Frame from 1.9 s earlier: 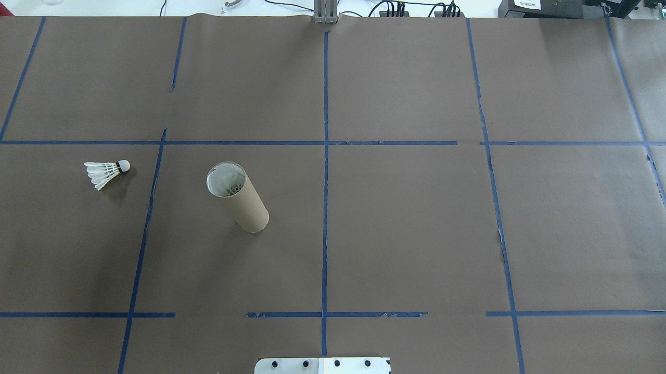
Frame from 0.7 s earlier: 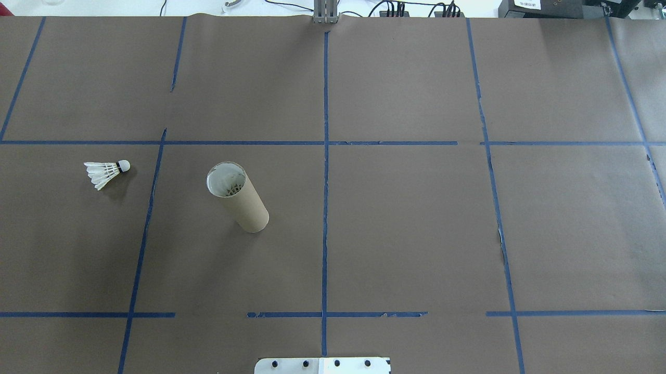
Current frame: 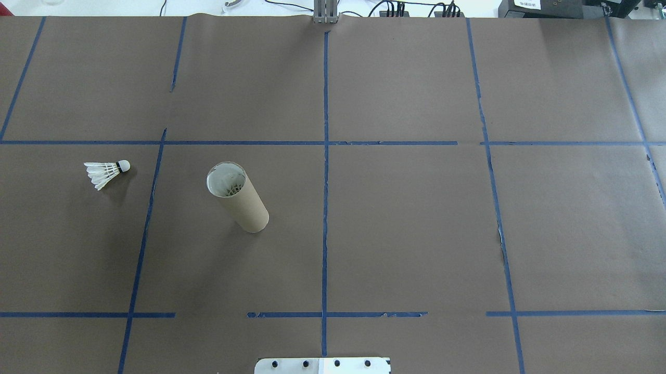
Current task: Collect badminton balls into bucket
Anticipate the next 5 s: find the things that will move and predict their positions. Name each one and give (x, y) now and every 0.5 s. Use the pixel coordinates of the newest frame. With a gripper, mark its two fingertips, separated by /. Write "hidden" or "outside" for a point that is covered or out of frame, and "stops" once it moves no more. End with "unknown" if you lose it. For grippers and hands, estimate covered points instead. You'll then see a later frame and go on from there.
white feather shuttlecock: (106, 172) (106, 172) (106, 172) (106, 172) (106, 172) (108, 172) (112, 179) (114, 183) (105, 162) (91, 137) (98, 133)
black robot gripper: outside (24, 123)/(0, 131) (36, 129)/(5, 137) (91, 148)/(67, 164) (106, 157)/(88, 173) (106, 164)/(98, 172) (110, 172)/(107, 175) (117, 172)/(113, 176) (112, 150)/(108, 153) (105, 126)/(100, 129) (119, 124)/(112, 125)

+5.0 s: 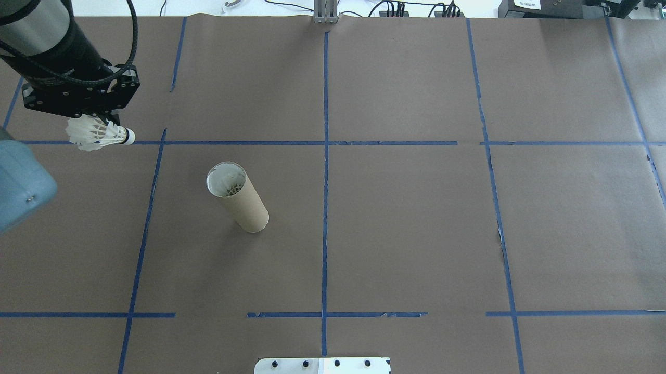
white feather shuttlecock: (98, 133) (163, 138) hidden hidden hidden hidden hidden (226, 180) stops
black robot gripper: (119, 124)/(112, 125) (183, 132)/(177, 132) (214, 149)/(208, 149) (229, 160)/(223, 160) (232, 167)/(226, 167) (240, 173)/(223, 173) (217, 132)/(170, 134) (152, 87)/(91, 84) outside outside outside

